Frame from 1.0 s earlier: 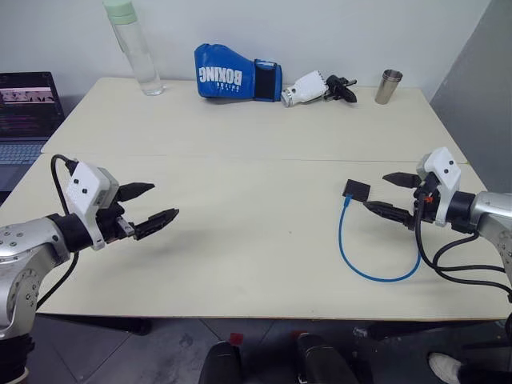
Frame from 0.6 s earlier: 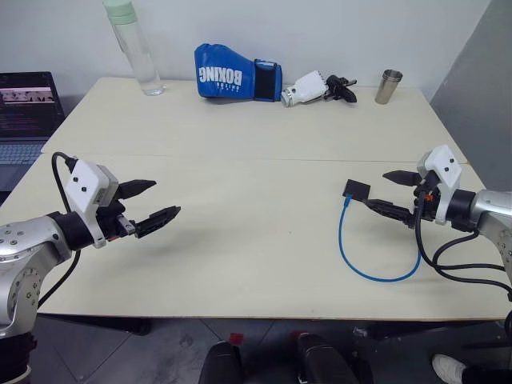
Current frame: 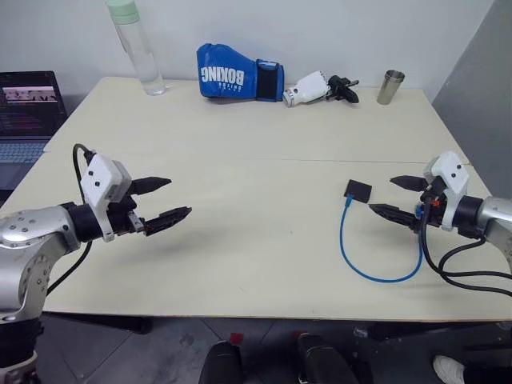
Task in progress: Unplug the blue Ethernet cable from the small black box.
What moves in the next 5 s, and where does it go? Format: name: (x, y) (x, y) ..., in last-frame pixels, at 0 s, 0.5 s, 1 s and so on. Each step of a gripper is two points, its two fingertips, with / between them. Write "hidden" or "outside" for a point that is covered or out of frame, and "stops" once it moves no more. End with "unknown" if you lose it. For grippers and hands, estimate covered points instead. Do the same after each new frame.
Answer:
small black box: (357, 190) (357, 190) (357, 190) (357, 190) (333, 183) (292, 174) (263, 184) (241, 190) (234, 194) (236, 196) (238, 198)
blue Ethernet cable: (379, 245) (379, 245) (379, 245) (381, 245) (380, 241) (374, 234) (362, 229) (350, 225) (345, 224) stops
left gripper: (171, 181)/(191, 209) (210, 198)/(220, 232) (226, 198)/(233, 234) (228, 197)/(236, 233) (227, 191)/(236, 224) (223, 182)/(236, 210) (230, 186)/(238, 206) (236, 190)/(241, 202) (240, 195)/(242, 202) (241, 197)/(243, 204) (243, 199)/(245, 207)
right gripper: (390, 180)/(369, 206) (381, 202)/(356, 222) (366, 208)/(336, 212) (358, 202)/(343, 203) (337, 194)/(332, 196) (306, 186)/(303, 190) (281, 188)/(280, 194) (261, 190)/(262, 197) (257, 192)/(257, 202) (264, 192)/(262, 207) (272, 192)/(268, 213)

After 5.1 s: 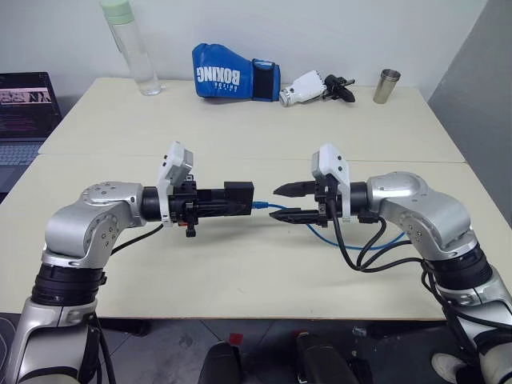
small black box: (238, 198) (241, 201) (243, 202) (243, 202) (243, 204) (239, 209) (229, 211) (229, 202) (216, 186) (198, 177) (184, 182)
blue Ethernet cable: (342, 226) (343, 228) (344, 229) (344, 230) (344, 230) (347, 233) (361, 237) (378, 233) stops
left gripper: (243, 200)/(245, 207) (246, 202)/(247, 210) (248, 203)/(250, 211) (248, 204)/(250, 212) (248, 205)/(249, 213) (244, 211)/(246, 219) (234, 213)/(236, 220) (234, 203)/(237, 210) (219, 185)/(224, 191) (197, 176)/(207, 179) (175, 182)/(195, 187)
right gripper: (274, 192)/(269, 214) (262, 201)/(258, 219) (257, 200)/(254, 219) (259, 202)/(257, 217) (259, 206)/(257, 215) (265, 213)/(261, 220) (291, 216)/(289, 223) (318, 198)/(314, 204) (313, 181)/(305, 200) (288, 170)/(276, 200) (256, 173)/(246, 206)

